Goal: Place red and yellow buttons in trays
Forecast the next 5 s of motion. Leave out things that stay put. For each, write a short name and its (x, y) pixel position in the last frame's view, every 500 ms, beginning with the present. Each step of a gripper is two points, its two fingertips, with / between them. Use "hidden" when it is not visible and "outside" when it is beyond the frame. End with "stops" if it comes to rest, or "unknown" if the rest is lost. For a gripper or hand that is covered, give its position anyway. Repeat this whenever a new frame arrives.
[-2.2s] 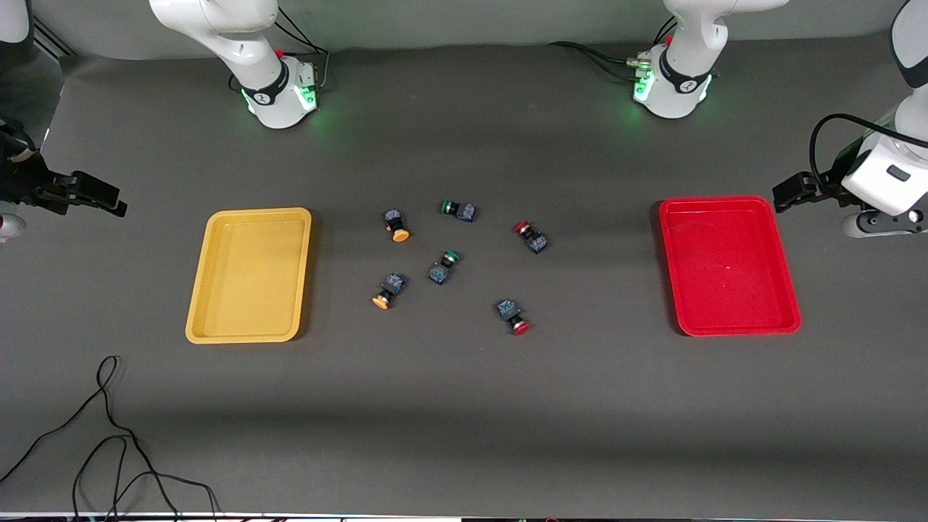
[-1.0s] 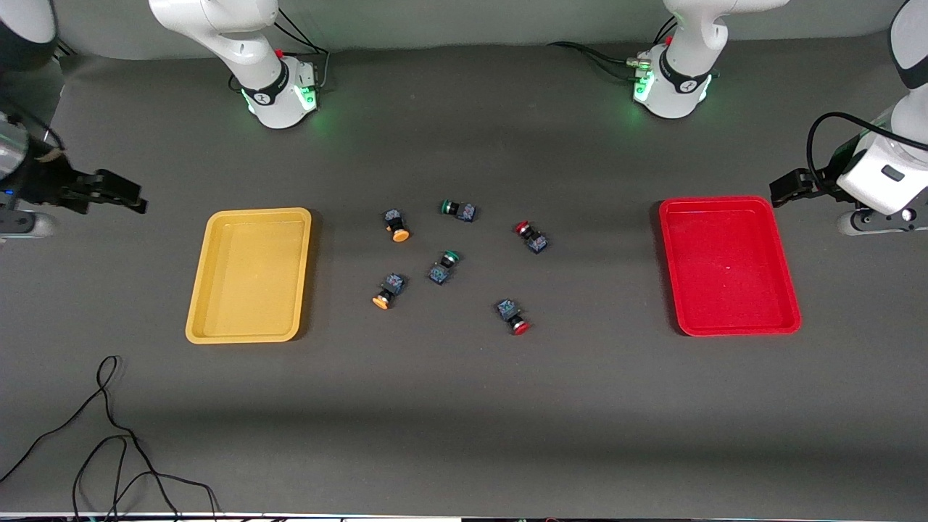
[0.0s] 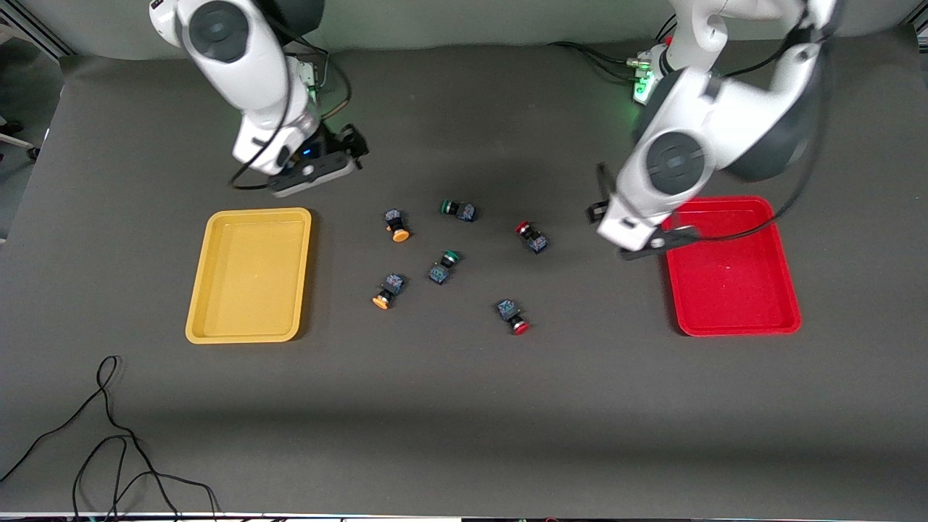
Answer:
yellow push button: (396, 225) (396, 225) (396, 225) (396, 225) (396, 225) hidden hidden (228, 289) (228, 291) (229, 296) hidden
red push button: (531, 236) (531, 236) (541, 236) (552, 236) (608, 238) (712, 242) hidden hidden hidden (697, 245) (697, 245)
robot's left gripper: (601, 216)/(646, 202) (537, 240)/(571, 221) (518, 249)/(547, 229) (527, 247)/(540, 238) (599, 243)/(616, 234) (707, 247)/(726, 242) (695, 244)/(720, 238) (669, 262)/(713, 252) (529, 314)/(565, 291) (501, 325)/(531, 303) (505, 321)/(518, 311)
robot's right gripper: (313, 182)/(358, 166) (344, 187)/(385, 170) (363, 223)/(398, 210) (373, 232)/(405, 220) (387, 233)/(403, 227) (361, 228)/(380, 224) (250, 256)/(271, 257) (212, 279)/(229, 277) (215, 296)/(237, 292) (195, 290)/(235, 285) (260, 269)/(302, 277)

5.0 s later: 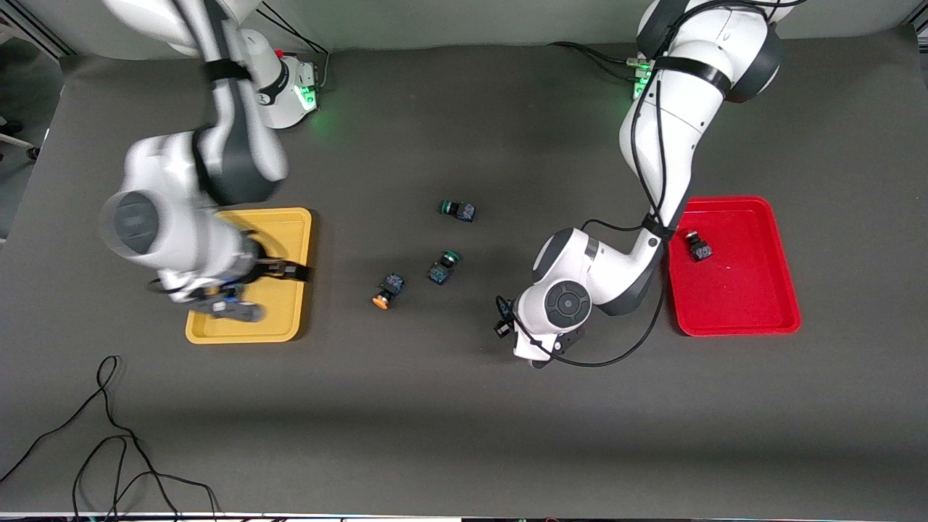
yellow push button: (389, 291) (389, 291) (389, 291) (393, 293) (386, 285) (288, 269) (228, 262) (254, 271) (272, 275) stops
red push button: (512, 316) (572, 310) (710, 289) (723, 282) stops
robot's left gripper: (505, 321)/(518, 311) (563, 315)/(578, 305) (705, 291)/(724, 287) (720, 283)/(738, 280) (727, 276)/(771, 269) (770, 233)/(824, 224) (806, 200)/(870, 192) (804, 205)/(868, 200) (802, 204)/(866, 199) (796, 203)/(858, 198) (792, 202)/(854, 198)
robot's right gripper: (261, 269)/(303, 277) (365, 281)/(399, 300) (372, 293)/(401, 313) (382, 298)/(399, 307) (378, 291)/(390, 297) (302, 265)/(318, 266) (203, 275)/(219, 271) (259, 280)/(272, 277) (264, 286)/(283, 282) (235, 291)/(273, 282) (197, 276)/(243, 268)

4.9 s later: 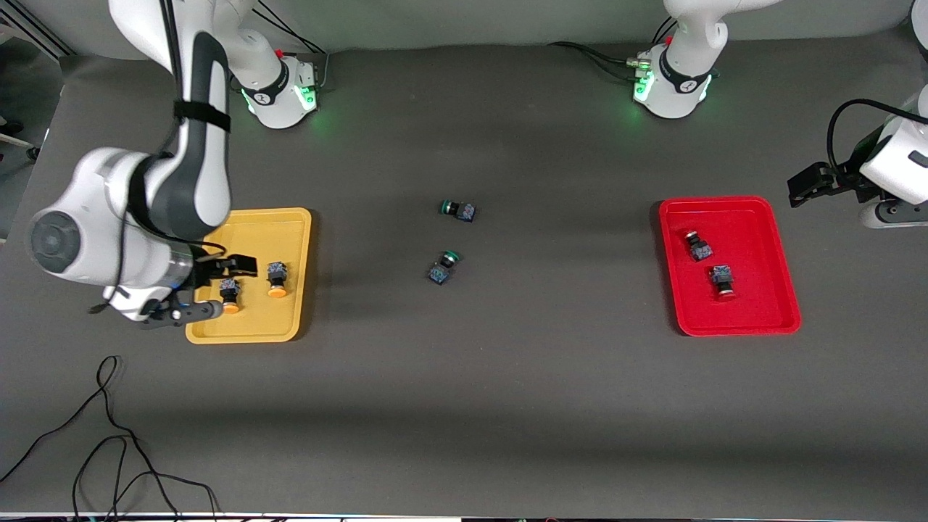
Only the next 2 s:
robot's right gripper: (209, 280)/(252, 272) (183, 263)/(232, 260) (140, 236)/(190, 238) (88, 216)/(137, 221) (71, 217)/(122, 221)

